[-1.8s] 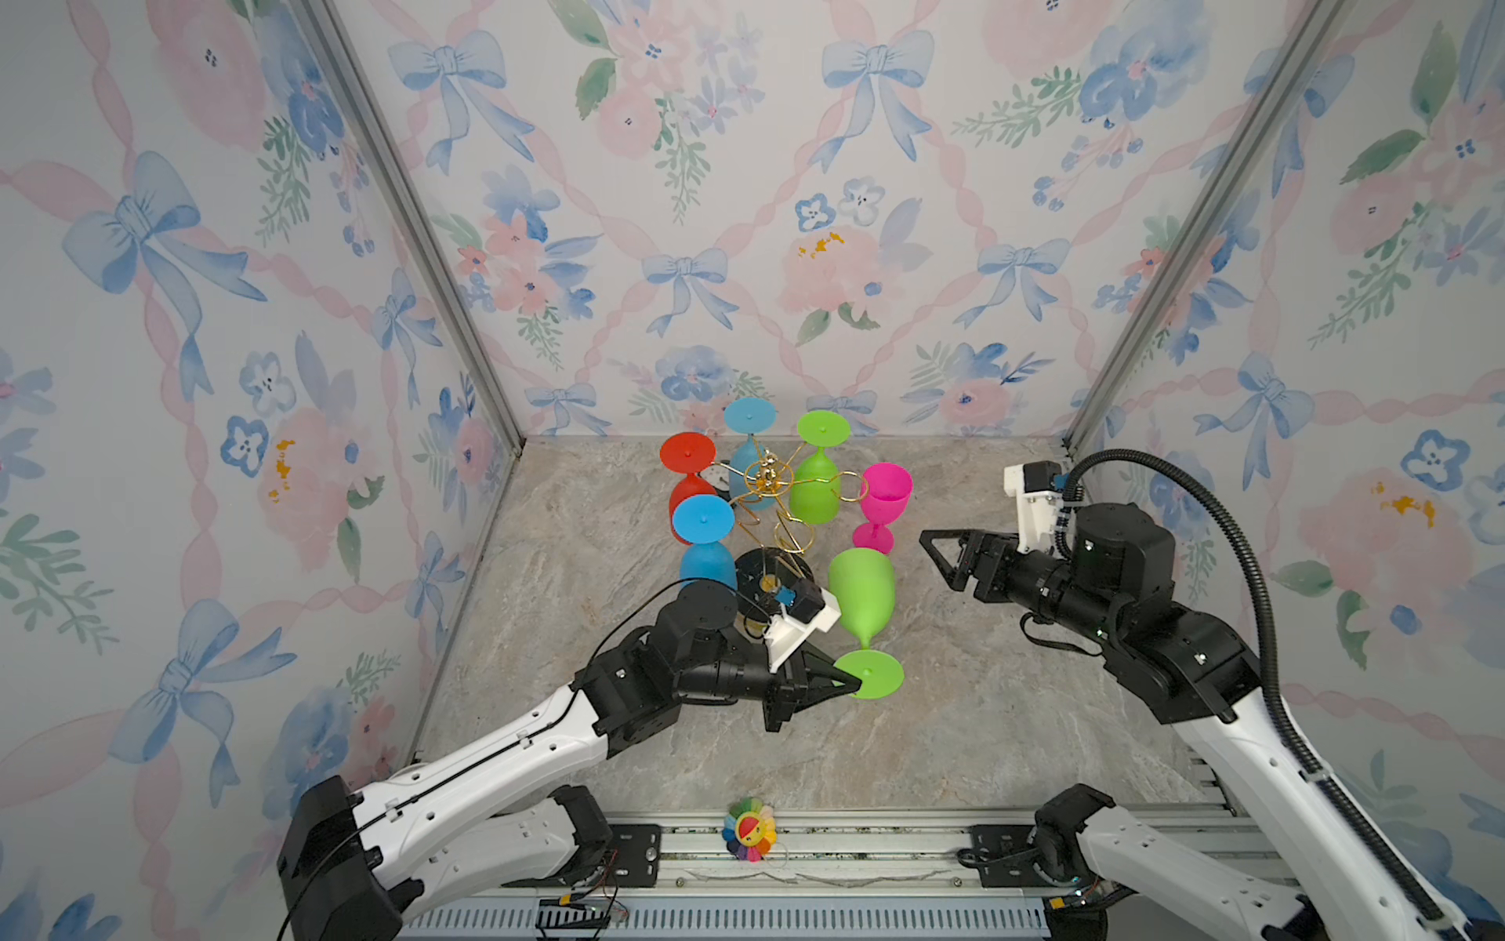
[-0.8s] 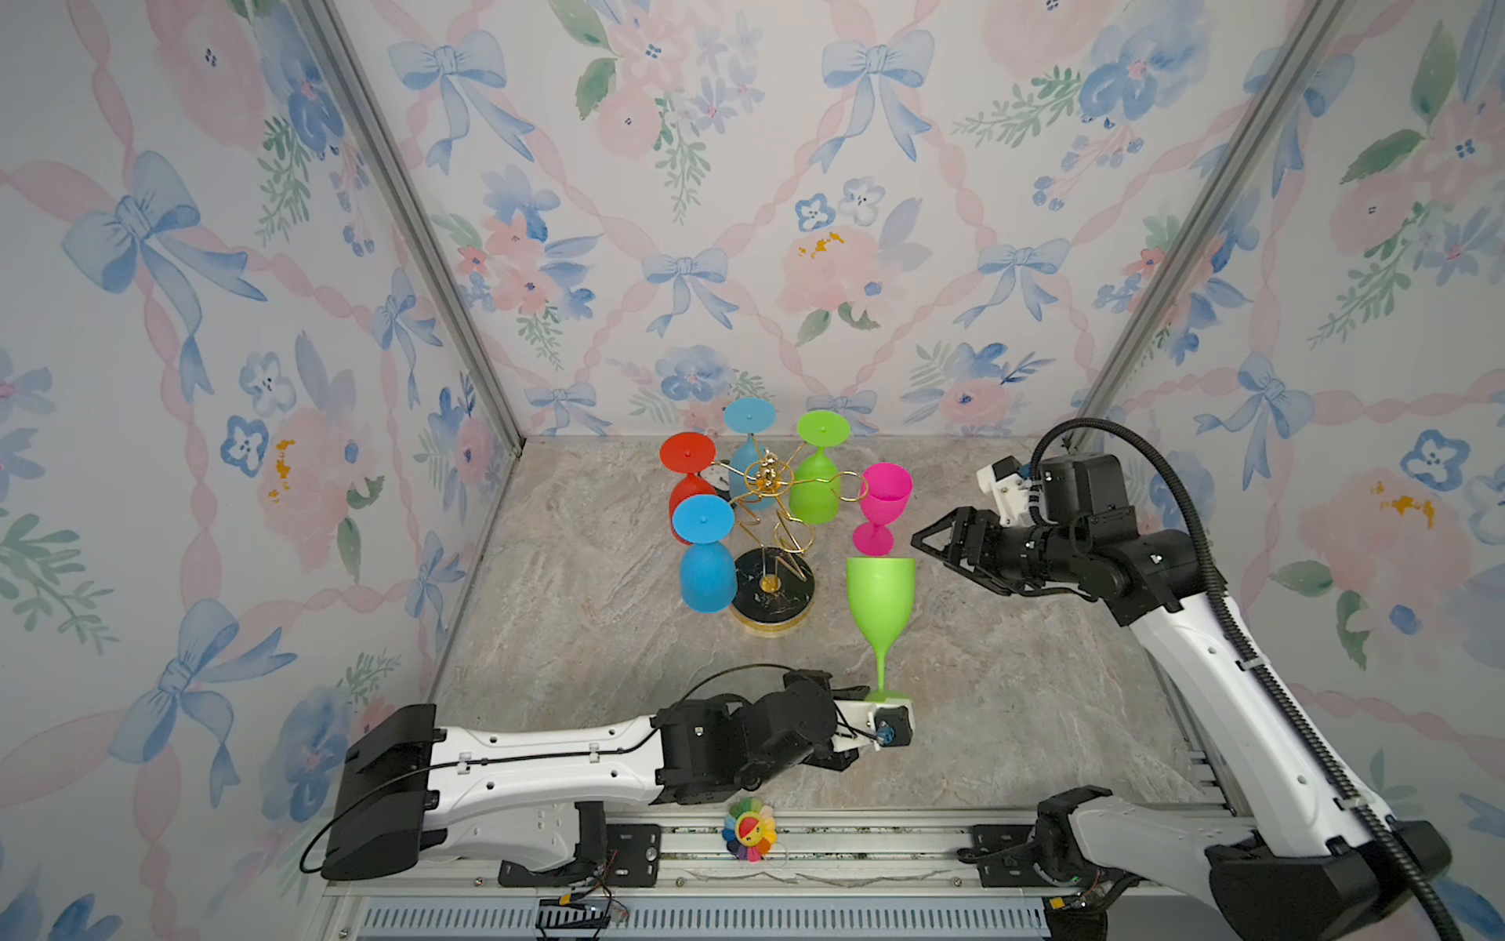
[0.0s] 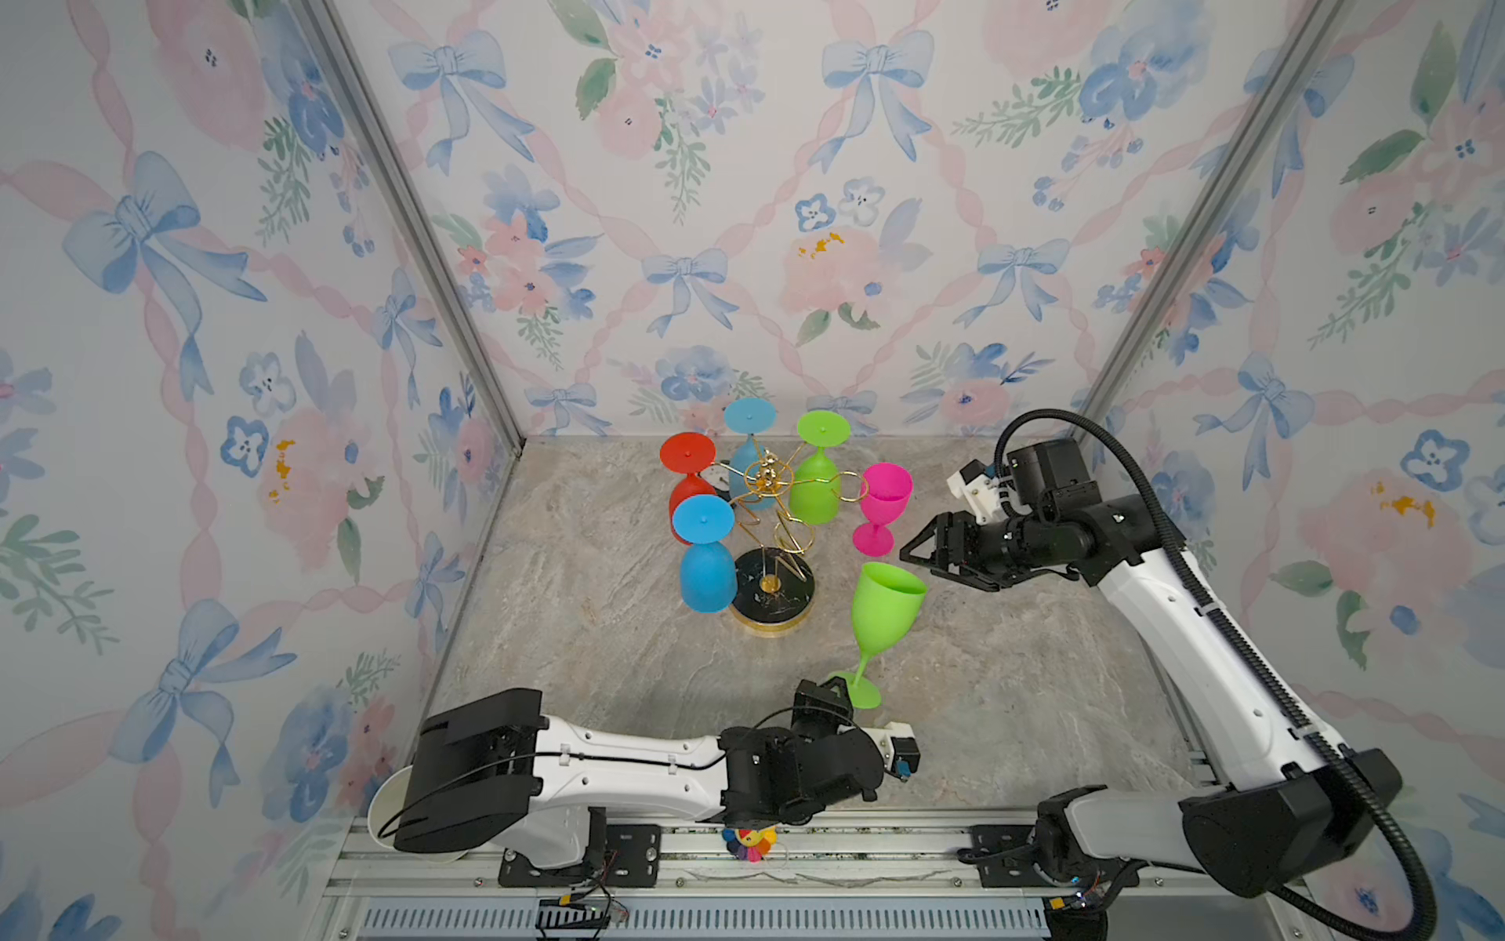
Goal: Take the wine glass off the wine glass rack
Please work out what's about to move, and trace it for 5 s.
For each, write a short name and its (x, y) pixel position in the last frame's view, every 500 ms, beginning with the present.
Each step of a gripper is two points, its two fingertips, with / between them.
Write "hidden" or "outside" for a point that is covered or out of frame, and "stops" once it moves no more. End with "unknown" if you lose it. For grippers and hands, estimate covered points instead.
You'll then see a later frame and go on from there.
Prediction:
green wine glass: (882, 626) (872, 619) (871, 617) (870, 616) (873, 614) (896, 599) (943, 580) (952, 539) (945, 512) (938, 498) (936, 494)
robot's left gripper: (841, 680)/(840, 682) (828, 671)/(827, 673) (823, 667)/(823, 669) (821, 666)/(820, 668) (828, 657)/(823, 680) (843, 661)/(851, 715) (814, 648)/(852, 714) (757, 631)/(808, 685) (733, 626)/(788, 673) stops
robot's right gripper: (902, 555)/(931, 569) (896, 571)/(914, 577) (896, 582)/(905, 584) (900, 584)/(902, 584) (903, 586)/(904, 586) (937, 577)/(939, 577) (990, 558)/(992, 559) (995, 512)/(997, 512) (986, 483)/(988, 483) (973, 478)/(975, 479) (971, 474)/(972, 474)

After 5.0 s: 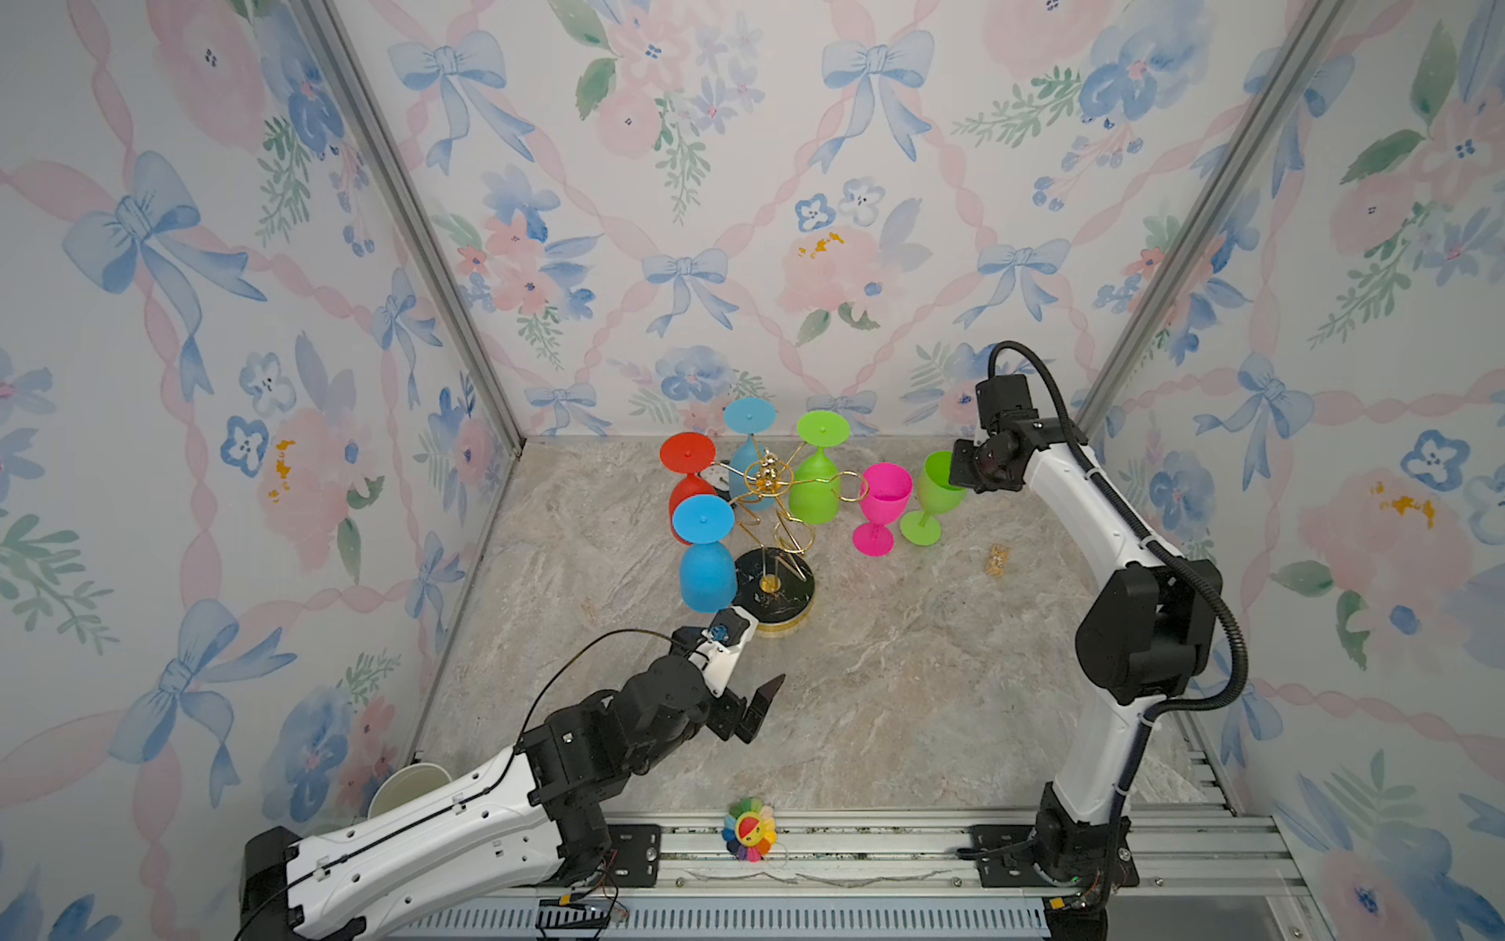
robot's left gripper: (725, 632)/(781, 677) (725, 633)/(781, 678) (726, 633)/(782, 679) (726, 634)/(781, 678) (727, 634)/(782, 679) (730, 637)/(784, 683) (725, 636)/(781, 674) (703, 624)/(753, 637) (692, 603)/(738, 602) (668, 580)/(707, 567) (667, 545)/(691, 527)
robot's right gripper: (971, 474)/(972, 474) (969, 475)/(970, 475) (967, 478)/(968, 478) (966, 481)/(967, 481) (959, 485)/(966, 485) (954, 485)/(975, 488) (962, 461)/(1005, 465) (942, 493)/(987, 496) (924, 504)/(971, 503) (917, 511)/(962, 509) (908, 530)/(955, 525)

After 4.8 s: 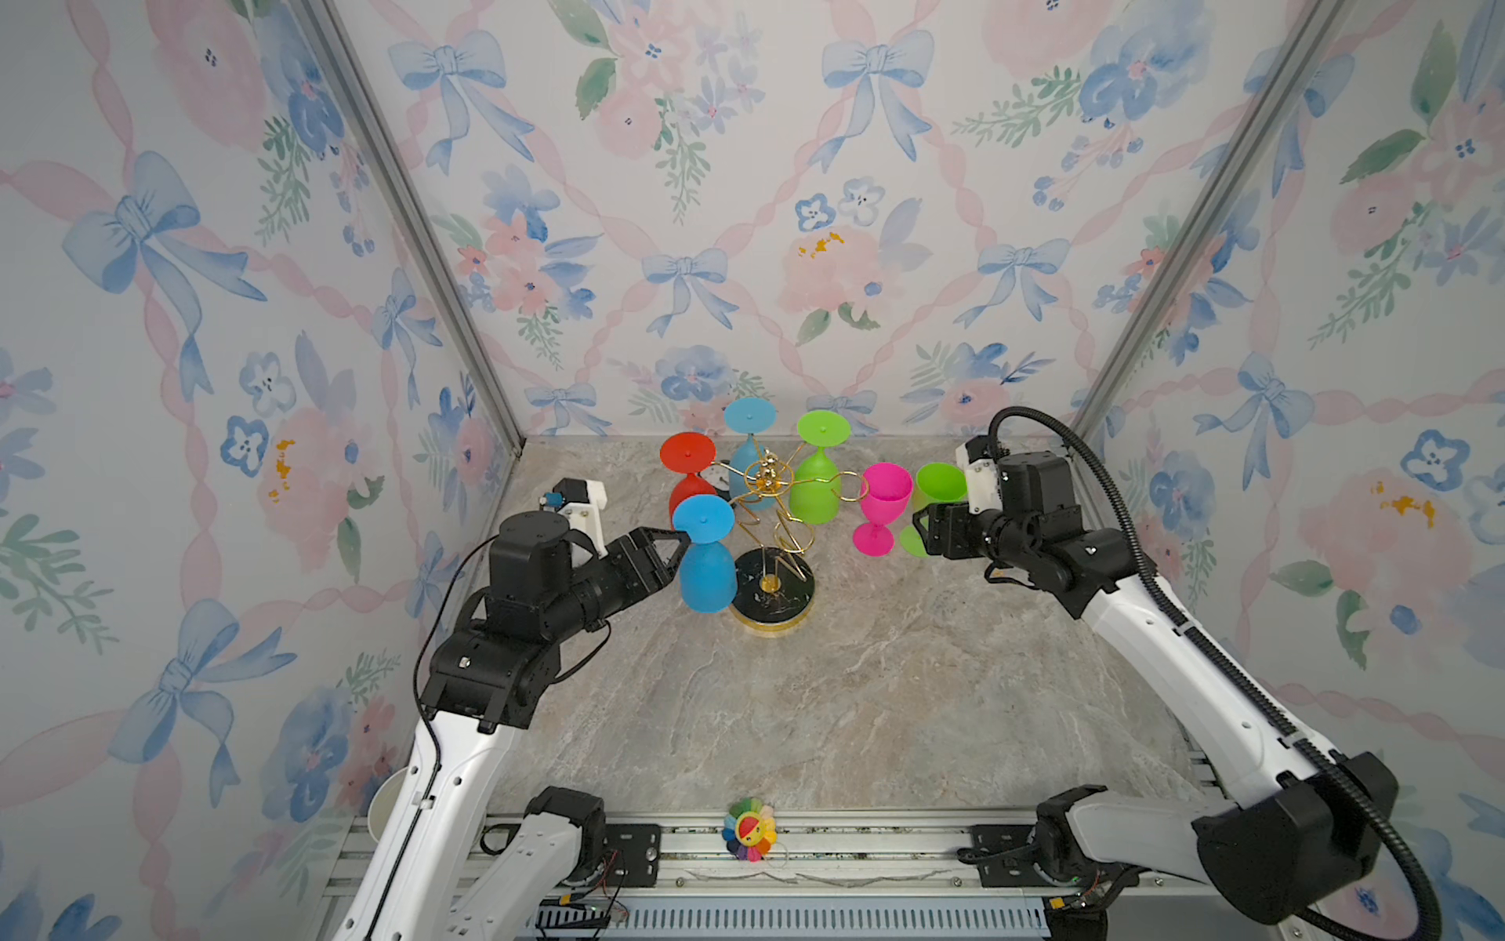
blue wine glass: (706, 555) (706, 555) (706, 555) (713, 555) (712, 552) (706, 546) (698, 539) (691, 534) (697, 534) stops
robot's left gripper: (658, 556)/(687, 538) (678, 538)/(698, 522) (677, 536)/(691, 524) (679, 532)/(686, 526) (680, 528)/(683, 525) (682, 522)/(684, 520) (683, 515)/(684, 513) (677, 504)/(678, 502) (683, 502)/(684, 500) (698, 496)/(699, 494) (694, 489)/(695, 488)
robot's right gripper: (914, 519)/(958, 516) (898, 543)/(944, 535) stops

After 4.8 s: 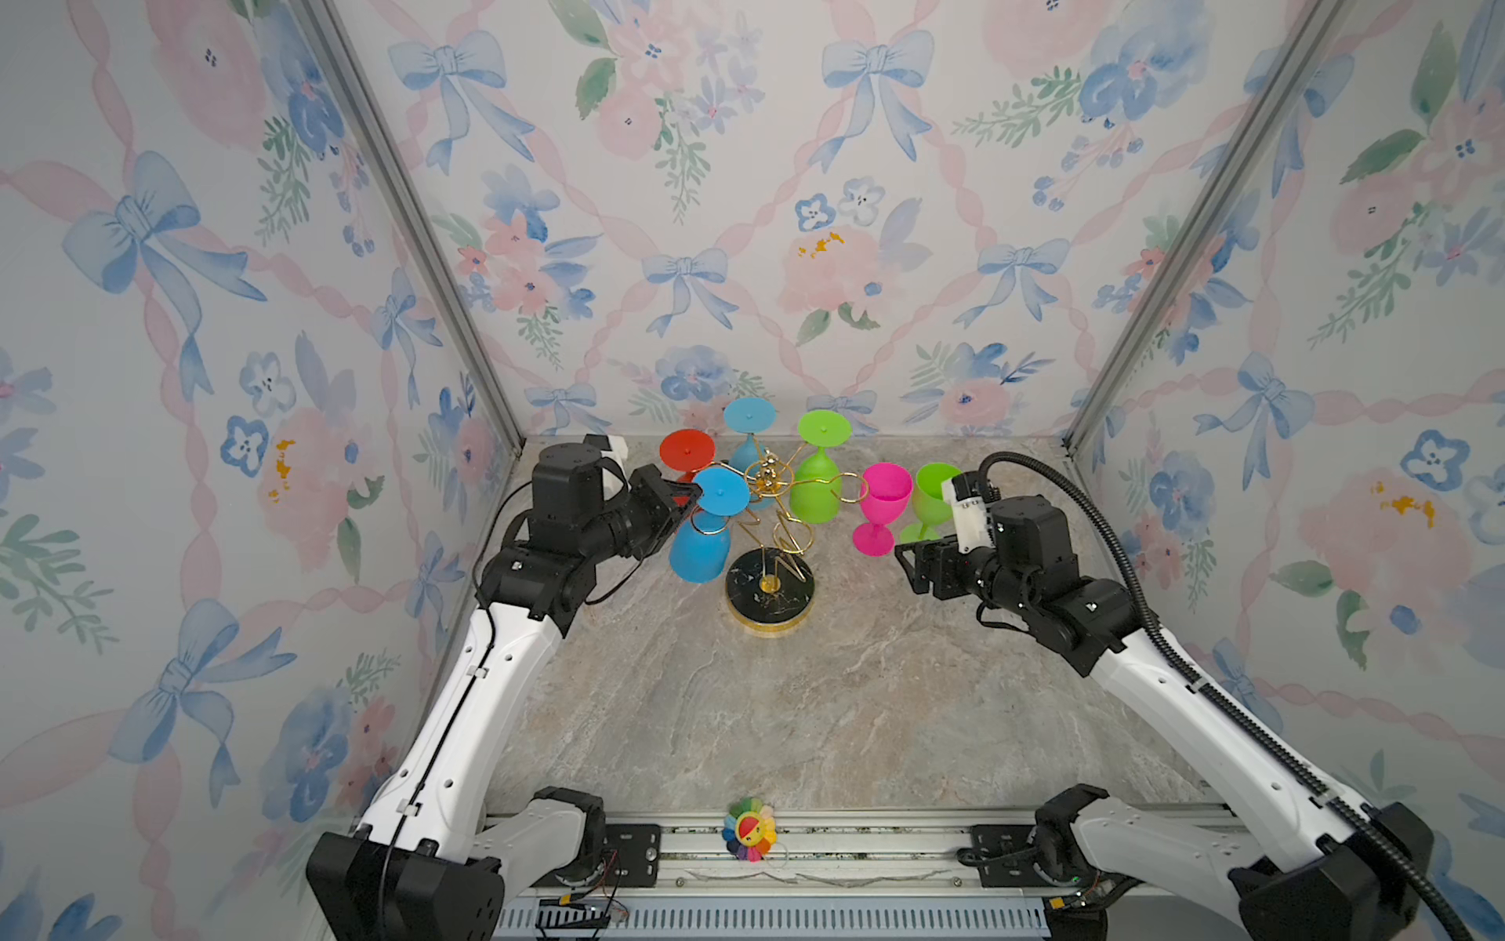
blue wine glass: (708, 527) (698, 522) (658, 525) (664, 564) (722, 606) (804, 659) (873, 652) (897, 638) (902, 629) (873, 630) (854, 627)
robot's left gripper: (697, 492)/(698, 490) (687, 487)/(689, 485) (645, 493)/(646, 491) (642, 543)/(643, 542) (706, 591)/(707, 590) (787, 642)/(788, 643) (880, 666)/(882, 668) (894, 682)/(895, 685) (889, 703)/(889, 707) (856, 703)/(855, 705) (831, 696)/(830, 698)
robot's right gripper: (896, 551)/(942, 542) (900, 549)/(947, 540) (897, 549)/(944, 541) (893, 550)/(940, 542) (892, 546)/(939, 538) (903, 544)/(950, 543) (946, 553)/(992, 565) (938, 552)/(981, 567) (930, 544)/(967, 563) (933, 531)/(967, 548) (898, 557)/(919, 568)

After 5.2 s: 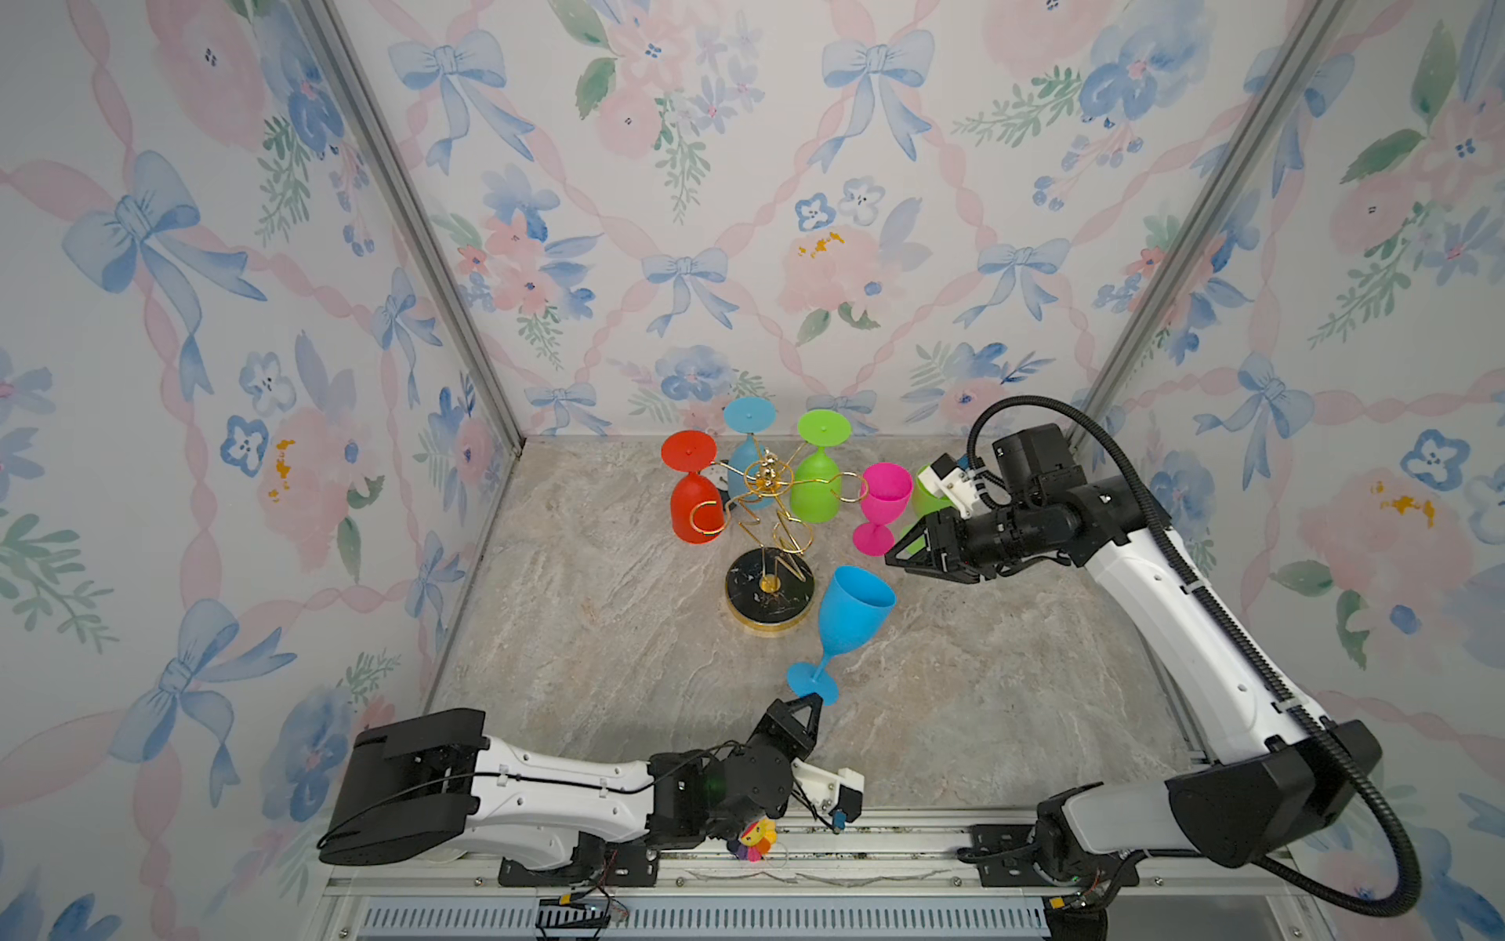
blue wine glass: (847, 626) (841, 622) (836, 619) (836, 617) (836, 614) (837, 612) (915, 593) (984, 556) (1004, 525) (998, 500) (987, 496)
robot's left gripper: (819, 697)/(818, 699) (810, 691)/(809, 692) (804, 690)/(803, 690) (802, 689)/(800, 690) (800, 689)/(799, 690) (808, 681)/(791, 695) (812, 645)/(816, 680) (740, 601)/(793, 649) (708, 600)/(769, 642) stops
robot's right gripper: (886, 561)/(905, 568) (877, 582)/(894, 586) (873, 587)/(885, 590) (865, 595)/(873, 597) (868, 596)/(871, 596) (879, 589)/(880, 589) (955, 572)/(957, 572) (1026, 536)/(1028, 537) (1041, 504)/(1043, 504) (1036, 483)/(1037, 483) (1022, 480)/(1023, 480)

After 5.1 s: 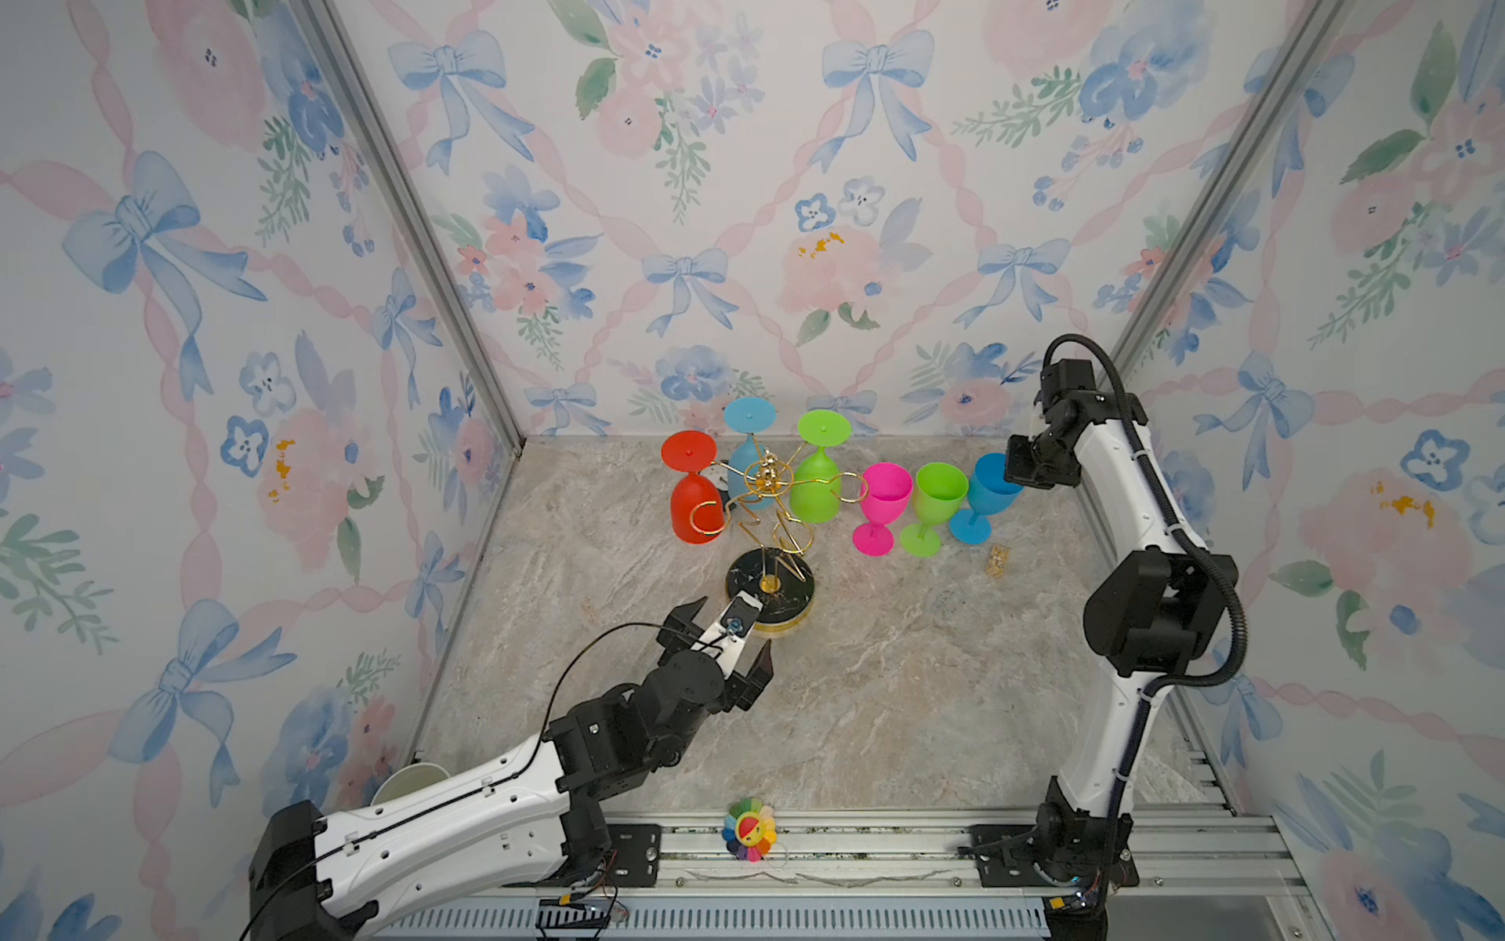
robot's left gripper: (707, 601)/(766, 642) (705, 600)/(765, 641) (705, 600)/(765, 641) (705, 600)/(765, 640) (706, 600)/(766, 641) (704, 599)/(764, 639) (684, 589)/(748, 620) (643, 537)/(710, 548) (612, 498)/(657, 480) (633, 474)/(661, 453) (649, 470)/(668, 451)
robot's right gripper: (1022, 480)/(1023, 480) (1021, 480)/(1022, 480) (1020, 481)/(1022, 481) (1019, 485)/(1021, 485) (1017, 490)/(1021, 490) (1005, 489)/(1032, 494) (1003, 447)/(1048, 455) (952, 475)/(1001, 475) (934, 502)/(981, 496) (924, 524)/(971, 516) (924, 527)/(971, 519)

